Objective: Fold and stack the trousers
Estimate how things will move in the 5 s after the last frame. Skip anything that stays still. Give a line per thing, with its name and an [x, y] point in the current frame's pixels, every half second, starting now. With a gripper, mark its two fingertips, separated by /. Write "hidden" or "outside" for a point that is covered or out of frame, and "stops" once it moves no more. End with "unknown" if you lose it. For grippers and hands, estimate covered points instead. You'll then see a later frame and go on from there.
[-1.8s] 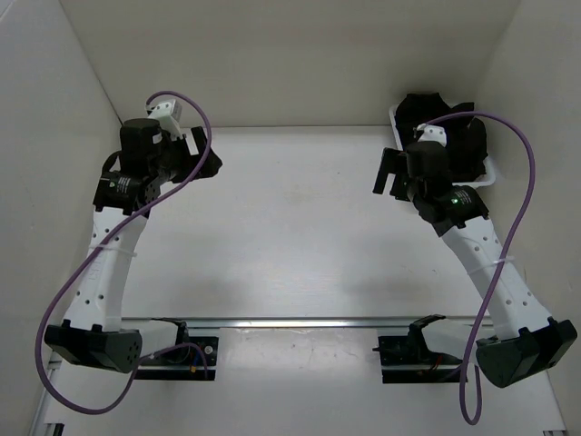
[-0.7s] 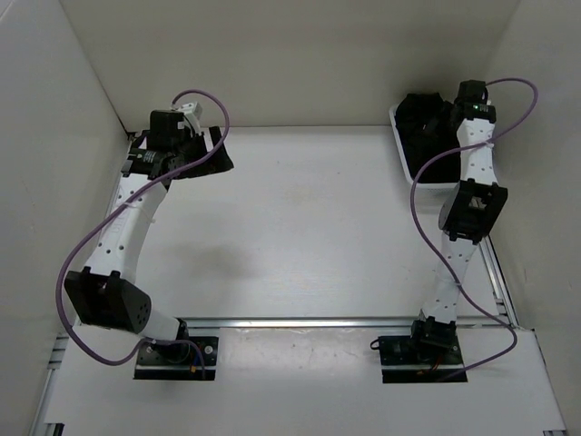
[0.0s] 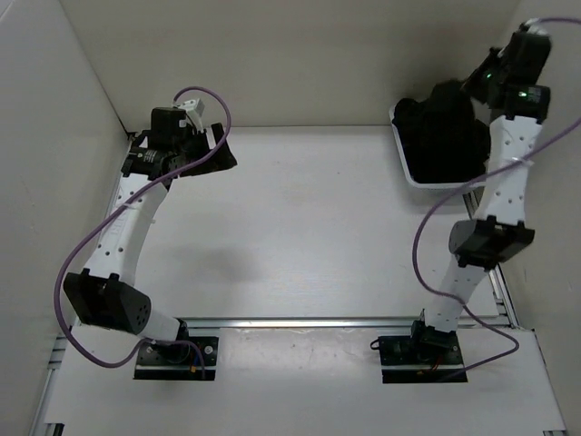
black trousers: [442, 134] [373, 219] [343, 255] [343, 255] [313, 207] [264, 154] [253, 184] [256, 214] [253, 211] [272, 170] [289, 203]
robot's left gripper: [207, 167]/[235, 161] [184, 157]/[214, 146] [214, 226]/[243, 217] [276, 268]/[301, 266] [265, 193]/[265, 193] [221, 99]/[221, 99] [235, 170]/[235, 170] [190, 216]/[211, 197] [208, 191]/[208, 191] [310, 140]/[320, 140] [249, 164]/[255, 162]
robot's right gripper: [464, 84]/[464, 84] [350, 90]/[350, 90] [350, 196]/[381, 198] [342, 248]/[368, 254] [322, 192]/[322, 192] [306, 104]/[306, 104] [372, 222]/[391, 227] [370, 210]/[400, 218] [377, 207]/[408, 214] [404, 191]/[439, 202] [395, 216]/[428, 227]

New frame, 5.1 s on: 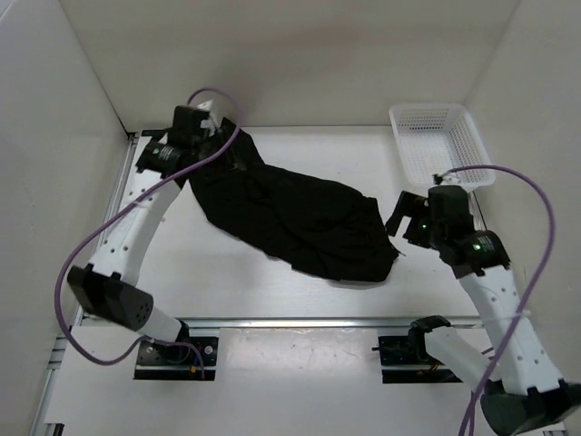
black trousers: [291, 212] [291, 212] [289, 202] [279, 180] [281, 213] [280, 235] [280, 235] [280, 234] [279, 234] [280, 234] [282, 228]
robot's left gripper: [232, 171]/[244, 167] [207, 232]/[228, 216] [228, 209]/[228, 209] [195, 137]/[195, 137] [157, 174]/[183, 155] [167, 257]/[186, 236] [158, 272]/[164, 257] [137, 257]/[145, 243] [128, 270]/[137, 255] [156, 233]/[169, 221] [177, 230]/[177, 230]
robot's right gripper: [387, 224]/[419, 234] [373, 263]/[393, 283] [379, 248]/[379, 248] [401, 187]/[401, 187] [408, 231]/[408, 231] [408, 250]/[408, 250] [408, 244]/[408, 244] [410, 233]/[410, 233] [403, 230]/[403, 230] [402, 219]/[402, 219] [404, 211]/[404, 211]

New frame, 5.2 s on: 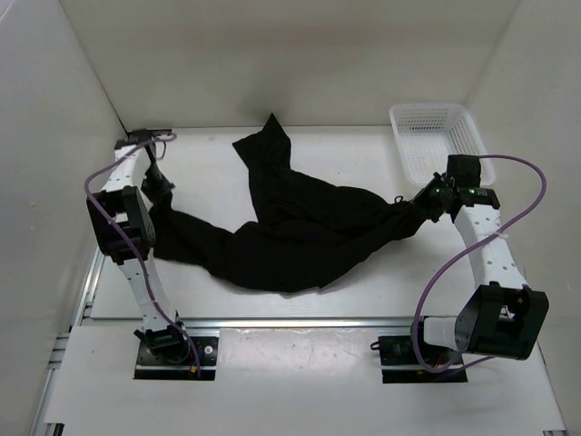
black trousers: [282, 225] [288, 196] [289, 198] [289, 199] [285, 198] [273, 193] [282, 212] [282, 212] [284, 207] [288, 194] [287, 221]
robot's left gripper: [168, 209]/[168, 209] [138, 161]/[159, 143] [152, 190]/[165, 180] [169, 194]/[182, 183] [157, 185]/[157, 185] [149, 144]/[170, 126] [153, 203]/[161, 197] [177, 259]/[193, 242] [190, 247]/[190, 247] [148, 149]/[148, 149] [143, 221]/[150, 211]
robot's right gripper: [408, 207]/[408, 207] [420, 196]/[420, 196] [417, 205]/[417, 205] [416, 210]/[416, 210] [422, 211]/[422, 211] [426, 218]/[426, 218] [424, 220]/[424, 220] [421, 219]/[421, 219] [421, 219]/[421, 219] [429, 177]/[429, 177] [426, 237]/[435, 246]

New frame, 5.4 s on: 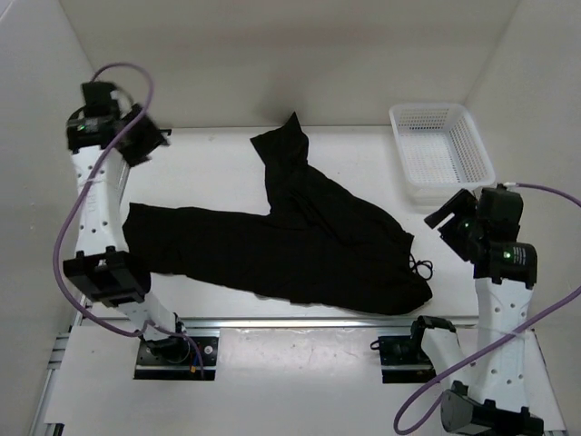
black trousers: [286, 240] [284, 240] [284, 238] [283, 237] [280, 242] [279, 243] [278, 243] [277, 234] [277, 230] stops
robot's left gripper: [151, 158]/[169, 144] [257, 184]/[279, 177] [265, 188]/[282, 183] [264, 180]/[264, 180] [192, 191]/[218, 179] [168, 194]/[189, 179] [183, 184]/[183, 184] [144, 111]/[144, 111] [151, 173]/[166, 156] [155, 160]/[172, 145] [182, 182]/[194, 172]
robot's right gripper: [427, 219]/[448, 238] [401, 214]/[418, 230] [393, 231]/[404, 241] [404, 226]/[404, 226] [417, 234]/[417, 234] [419, 234]/[419, 234] [421, 232]/[421, 232] [435, 222]/[435, 222] [431, 209]/[447, 225] [425, 211]/[429, 214] [414, 215]/[421, 221]

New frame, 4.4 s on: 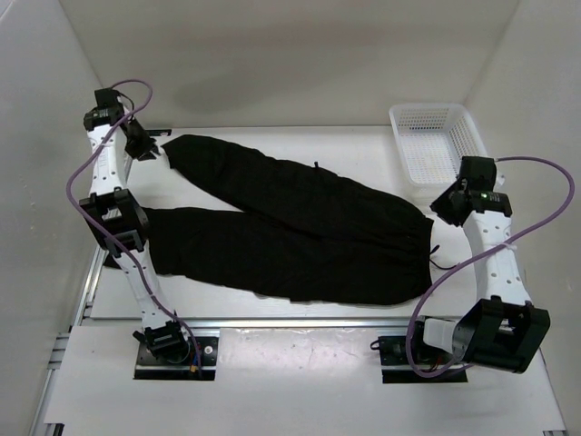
robot's left gripper: [156, 157]/[160, 154] [174, 177]/[189, 164] [180, 159]/[180, 159] [147, 171]/[161, 160] [156, 167]/[176, 150] [178, 178]/[178, 178] [144, 139]/[167, 125] [150, 178]/[150, 178] [134, 255]/[142, 243] [140, 267]/[146, 255] [148, 246]/[156, 235]
robot's right gripper: [435, 209]/[438, 213] [416, 214]/[424, 221] [412, 215]/[419, 222] [414, 215]/[422, 221] [407, 205]/[417, 215] [395, 210]/[407, 223] [414, 205]/[427, 219] [416, 225]/[427, 238] [401, 250]/[415, 265] [392, 244]/[407, 262] [394, 250]/[406, 266]

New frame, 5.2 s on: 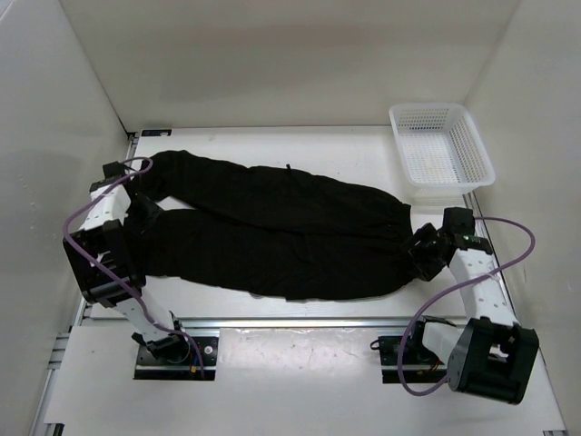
black trousers: [267, 230] [273, 229] [275, 210] [273, 209] [273, 209] [273, 209] [273, 206] [273, 208] [274, 211] [276, 215] [295, 209]
robot's left gripper: [156, 237]/[166, 225] [179, 234]/[184, 228] [177, 195]/[185, 188] [133, 210]/[139, 201] [144, 241]/[155, 229] [148, 236]/[148, 236] [132, 208]/[132, 208] [138, 206]/[138, 206] [132, 193]/[132, 193] [124, 194]/[124, 194] [163, 125]/[163, 125]
robot's right gripper: [396, 253]/[409, 271] [390, 267]/[401, 280] [397, 252]/[402, 259] [400, 231]/[415, 253] [403, 234]/[419, 256] [408, 233]/[423, 256] [394, 245]/[408, 266] [387, 254]/[392, 261] [417, 245]/[417, 245] [443, 258]/[443, 258] [446, 247]/[446, 247]

